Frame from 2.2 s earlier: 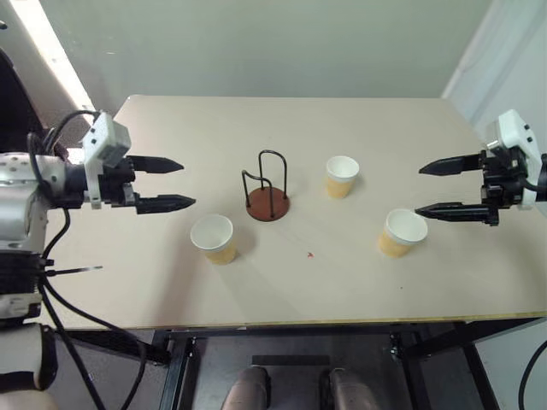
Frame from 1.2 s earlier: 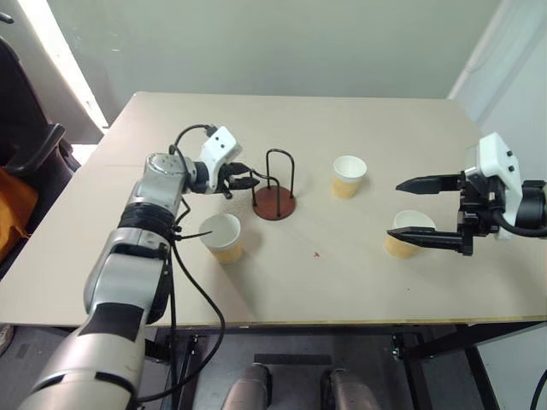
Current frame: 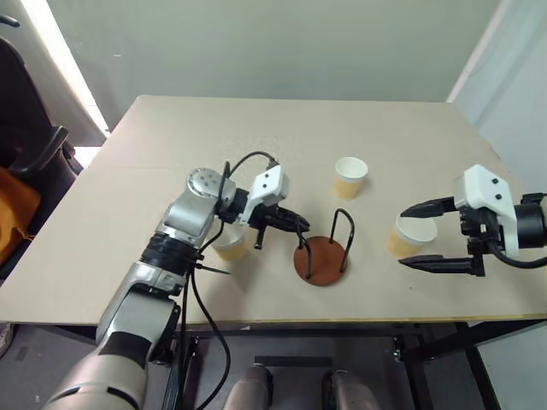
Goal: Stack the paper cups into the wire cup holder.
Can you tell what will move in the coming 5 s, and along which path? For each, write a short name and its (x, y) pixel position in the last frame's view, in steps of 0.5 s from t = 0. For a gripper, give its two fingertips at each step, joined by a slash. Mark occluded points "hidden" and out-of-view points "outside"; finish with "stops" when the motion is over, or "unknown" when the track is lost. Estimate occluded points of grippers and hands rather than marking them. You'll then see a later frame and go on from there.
yellow and white paper cup: (412, 235) (414, 234) (414, 234) (412, 234) (398, 180) (359, 179) (331, 218) (323, 236) stops
yellow and white paper cup: (350, 178) (352, 178) (352, 178) (351, 178) (347, 177) (344, 176) (343, 176) (342, 175) (342, 175) (340, 173) (334, 174)
yellow and white paper cup: (227, 237) (229, 237) (228, 238) (227, 238) (222, 239) (220, 240) (219, 240) (217, 241) stops
left gripper: (309, 225)/(308, 230) (317, 214)/(315, 237) (298, 190)/(294, 231) (279, 175)/(277, 221) (265, 172)/(265, 219) (256, 175)/(258, 222) (248, 165)/(255, 209) (240, 153)/(255, 194) (236, 158)/(256, 196) (225, 165)/(246, 203) (235, 179)/(245, 223)
right gripper: (400, 215)/(397, 261) (405, 216)/(402, 261) (412, 221)/(406, 261) (411, 231)/(406, 254) (404, 186)/(396, 199) (371, 185)/(365, 198) (343, 182)/(349, 212) (337, 162)/(346, 201) (339, 173)/(338, 194) (337, 179)/(335, 185) (347, 175)/(341, 189)

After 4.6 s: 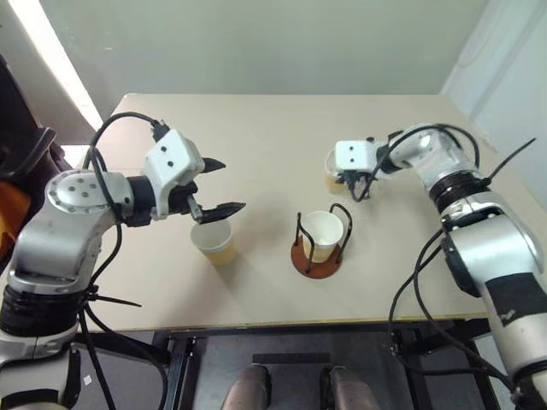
wire cup holder with brown base: (319, 243) (317, 245) (315, 245) (315, 244) (316, 244) (319, 243) (324, 243) (327, 244) (334, 249) stops
yellow and white paper cup: (321, 236) (320, 237) (317, 237) (315, 237) (317, 237) (320, 237) (326, 237) (328, 237) (337, 242) (340, 243) (341, 243)
yellow and white paper cup: (340, 170) (332, 175) (322, 210) (316, 231) (318, 232) (321, 231) (327, 231) (330, 232) (338, 237) (342, 238) (343, 238)
yellow and white paper cup: (215, 240) (213, 242) (212, 242) (211, 241) (212, 239) (215, 238) (221, 233) (307, 181) (341, 197) (343, 216) (345, 232)
left gripper: (226, 166)/(246, 204) (238, 183)/(245, 228) (235, 187)/(243, 231) (222, 183)/(229, 225) (211, 188)/(214, 223) (228, 214)/(227, 229) (229, 209)/(232, 218) (318, 148)/(322, 162) (356, 164)/(360, 180) (359, 185)/(353, 202) (367, 188)/(348, 215)
right gripper: (338, 174)/(335, 181) (350, 175)/(342, 191) (335, 199)/(340, 217) (310, 187)/(319, 218) (284, 158)/(283, 206) (290, 185)/(285, 231) (338, 197)/(338, 247) (435, 196)/(420, 237) (432, 200)/(413, 243) (439, 202)/(417, 244) (441, 200)/(418, 243)

